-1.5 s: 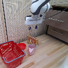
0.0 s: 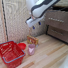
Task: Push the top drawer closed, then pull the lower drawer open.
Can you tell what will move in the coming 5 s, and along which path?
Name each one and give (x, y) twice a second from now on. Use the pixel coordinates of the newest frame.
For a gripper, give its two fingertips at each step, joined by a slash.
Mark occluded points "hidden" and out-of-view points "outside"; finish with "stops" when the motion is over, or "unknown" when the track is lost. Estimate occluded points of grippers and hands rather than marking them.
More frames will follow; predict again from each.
brown fabric drawer with metal handle: (57, 19) (57, 19) (57, 19) (57, 19) (57, 19) (57, 19) (57, 19) (57, 19) (58, 19) (59, 19) (61, 18)
gripper: (39, 25)/(34, 28) (41, 24)/(36, 28) (43, 23)/(39, 29) (43, 22)/(40, 28) (46, 21)/(43, 27) (49, 19)/(47, 26) (52, 18)/(50, 24) (55, 17)/(54, 23) (56, 18)/(55, 24) (56, 19)/(55, 23) (58, 18)/(57, 19)

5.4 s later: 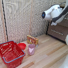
gripper: (61, 17)/(61, 18) (63, 16)/(63, 17) (62, 16)/(60, 20) (61, 16)/(58, 22) (59, 20)/(57, 25) (59, 24)/(57, 29) (59, 28)/(57, 33) (61, 30)/(59, 35) (60, 30)/(57, 35) (58, 31)/(56, 36) (58, 32)/(57, 34)

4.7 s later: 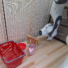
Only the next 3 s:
brown fabric drawer with metal handle: (58, 32) (58, 33) (58, 33) (57, 34) (56, 34) (56, 35) (56, 35)
gripper: (58, 32)/(56, 36) (58, 32)/(57, 33) (56, 32)/(56, 33) (54, 33)/(54, 33) (51, 34)/(51, 34) (50, 34)/(49, 35) unknown

